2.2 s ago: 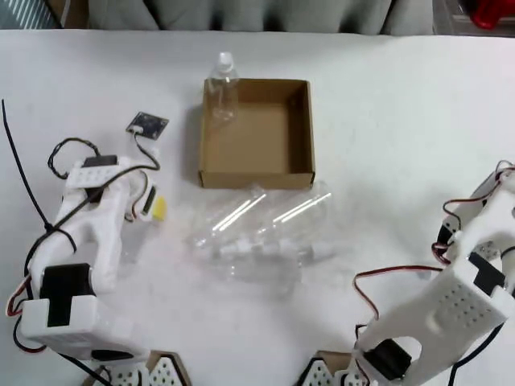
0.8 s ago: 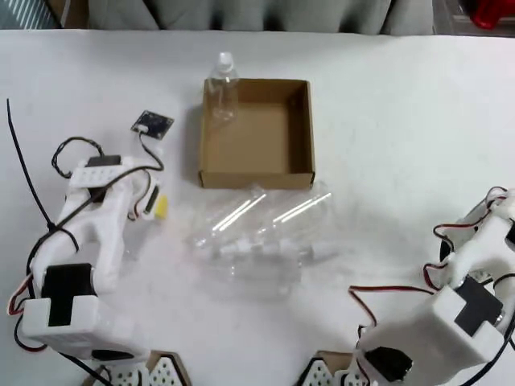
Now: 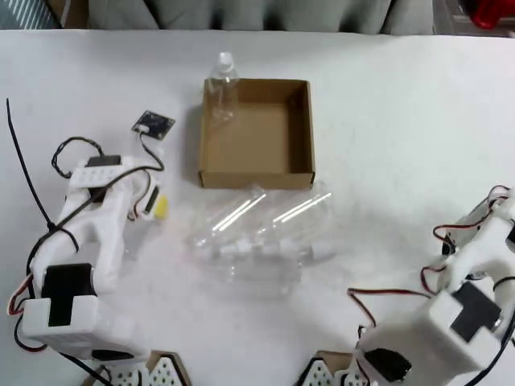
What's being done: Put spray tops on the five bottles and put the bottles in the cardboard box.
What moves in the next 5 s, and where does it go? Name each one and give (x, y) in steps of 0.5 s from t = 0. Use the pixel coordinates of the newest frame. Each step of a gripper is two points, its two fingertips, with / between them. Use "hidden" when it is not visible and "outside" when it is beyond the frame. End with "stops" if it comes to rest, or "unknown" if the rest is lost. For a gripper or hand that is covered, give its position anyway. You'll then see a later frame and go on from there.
clear plastic bottle: (137, 222) (137, 222) (137, 222) (137, 222) (135, 212) (130, 169) (134, 158) (170, 158) (174, 164) (176, 167) (185, 182)
white spray top: hidden hidden hidden (210, 89) (215, 72) (239, 42) (272, 7) (251, 11) (237, 18) (236, 18) (231, 37)
left gripper: (121, 202)/(166, 209) (121, 202)/(167, 209) (121, 202)/(167, 209) (121, 202)/(166, 209) (118, 195)/(163, 201) (108, 163)/(154, 166) (114, 144)/(163, 146) (154, 142)/(200, 149) (158, 146)/(200, 153) (158, 149)/(202, 156) (168, 159)/(212, 169)
right gripper: (452, 243)/(466, 251) (418, 202)/(432, 203) (273, 155)/(288, 149) (196, 62)/(218, 55) (202, 45)/(223, 36) (229, 22)/(251, 13) (260, 0)/(288, 0) (236, 0)/(262, 0) (221, 0)/(245, 0) (223, 0)/(244, 0) (215, 13)/(239, 9)

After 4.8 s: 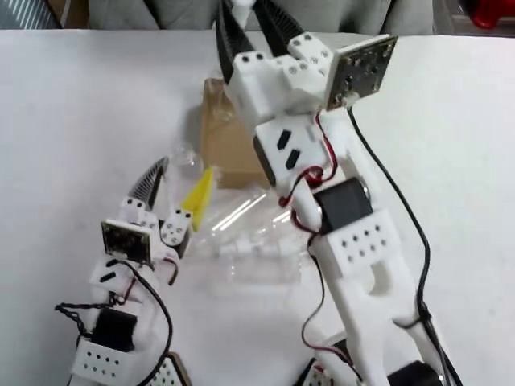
white spray top: (239, 23) (219, 60) (208, 71) (197, 81) (187, 92) (184, 115) (182, 137) (178, 145) stops
right gripper: (224, 0)/(248, 0) (202, 33)/(224, 23) (190, 45)/(212, 34) (179, 58)/(200, 46) (167, 70)/(188, 58) (168, 94)/(187, 84) (170, 118)/(186, 110) (165, 129)/(182, 120) (165, 132)/(182, 123) (169, 133)/(185, 124) (170, 133)/(187, 125)

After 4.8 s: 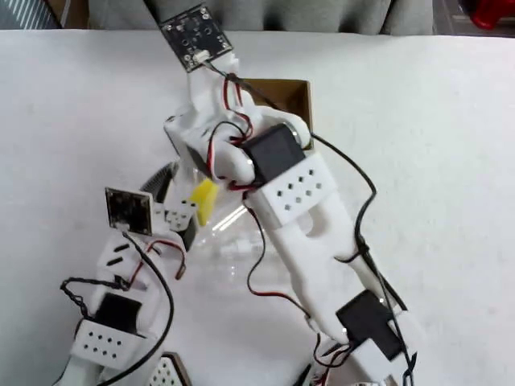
clear plastic bottle: (188, 180) (188, 183) (188, 184) (188, 184) (189, 184) (189, 184) (189, 184) (189, 184) (190, 171) (210, 149) (218, 145)
white spray top: (182, 147) (179, 146) (181, 142) (182, 138) (188, 133) (185, 136) (180, 138) (183, 136) (181, 117) (198, 85) (204, 82)
left gripper: (175, 162)/(216, 170) (174, 162)/(216, 169) (174, 162)/(216, 169) (175, 162)/(216, 169) (175, 162)/(216, 168) (174, 162)/(216, 168) (174, 162)/(216, 168) (175, 162)/(216, 168) (171, 150)/(215, 155) (188, 121)/(232, 125) (195, 120)/(238, 119)
right gripper: (171, 133)/(188, 125) (168, 132)/(185, 124) (170, 123)/(188, 115) (172, 114)/(191, 106) (192, 96)/(216, 84) (196, 110)/(220, 97) (193, 117)/(218, 106) (218, 103)/(243, 93) (280, 136)/(300, 131) (291, 180)/(307, 176) (263, 184)/(273, 182)

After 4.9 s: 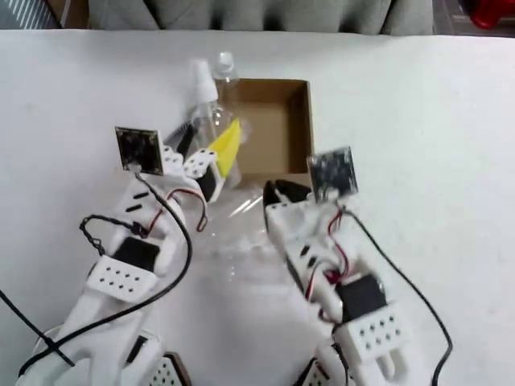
clear plastic bottle: (218, 145) (218, 144) (219, 143) (211, 143) (213, 146) (220, 159) (225, 172) (218, 158) (209, 132) (213, 118) (213, 115)
white spray top: (204, 82) (203, 81) (202, 79) (192, 81) (194, 83) (197, 99) (196, 120) (188, 114) (182, 92) (194, 75) (200, 69)
left gripper: (196, 120)/(238, 119) (194, 119)/(240, 117) (193, 118)/(241, 115) (185, 117)/(233, 117) (187, 118)/(234, 120) (190, 130)/(241, 134) (191, 144)/(246, 150) (184, 134)/(237, 137) (179, 110)/(225, 110) (192, 94)/(232, 95) (196, 89)/(233, 90)
right gripper: (268, 183)/(278, 181) (244, 192)/(252, 189) (220, 201)/(227, 196) (209, 206)/(216, 201) (215, 202)/(221, 197) (216, 202)/(222, 197) (215, 205)/(221, 199) (228, 202)/(234, 198) (249, 197)/(256, 195) stops

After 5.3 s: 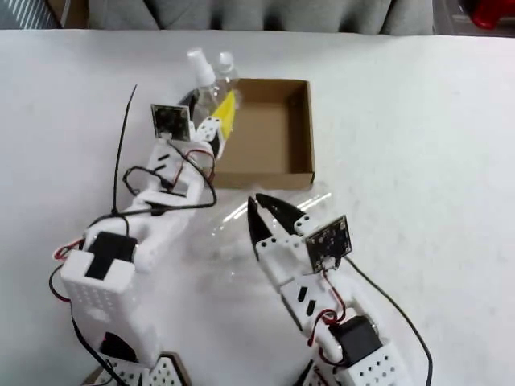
clear plastic bottle: (213, 115) (213, 115) (216, 120) (218, 125) stops
white spray top: (202, 69) (203, 70) (207, 75) (211, 84) (215, 90) stops
left gripper: (197, 89)/(234, 90) (197, 90)/(235, 91) (200, 97)/(238, 98) (203, 100)/(242, 102) (204, 99)/(246, 103) (203, 99)/(245, 103) (200, 100)/(243, 103) (192, 120)/(236, 123) (184, 140)/(230, 143) (175, 161)/(223, 163) (171, 191)/(218, 199)
right gripper: (250, 196)/(257, 194) (250, 196)/(257, 194) (250, 196)/(257, 194) (250, 196)/(257, 194) (250, 196)/(257, 194) (250, 196)/(257, 194) (250, 196)/(257, 194) (250, 196)/(257, 194) (250, 196)/(257, 194) (250, 196)/(257, 194) (284, 188)/(291, 186)

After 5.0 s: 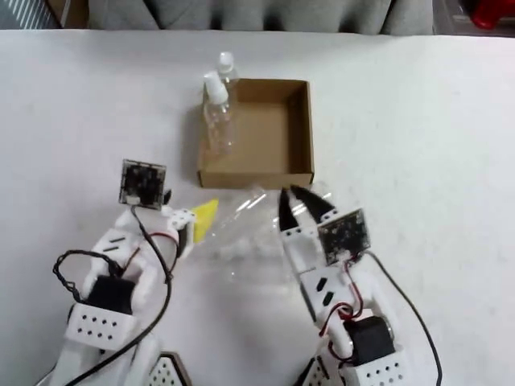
clear plastic bottle: (232, 218) (232, 218) (232, 218) (226, 222) (220, 226) (201, 233) (188, 238) (188, 238) (188, 238) (185, 235) (180, 229)
clear plastic bottle: (259, 272) (259, 272) (259, 272) (259, 272) (259, 272) (258, 280) (257, 287) stops
left gripper: (171, 191)/(218, 199) (171, 195)/(219, 204) (175, 195)/(220, 204) (151, 187)/(196, 191) (127, 179)/(171, 178) (115, 182)/(156, 170) (110, 200)/(152, 191) (126, 226)/(160, 244) (159, 233)/(168, 272) (157, 224)/(161, 264) (135, 210)/(143, 247)
right gripper: (284, 188)/(291, 186) (286, 183)/(295, 181) (277, 191)/(286, 187) (270, 202)/(280, 198) (263, 213)/(273, 209) (255, 223)/(265, 218) (252, 227)/(263, 222) (256, 227)/(267, 222) (257, 227)/(268, 222) (259, 225)/(270, 220) (262, 223)/(274, 218)

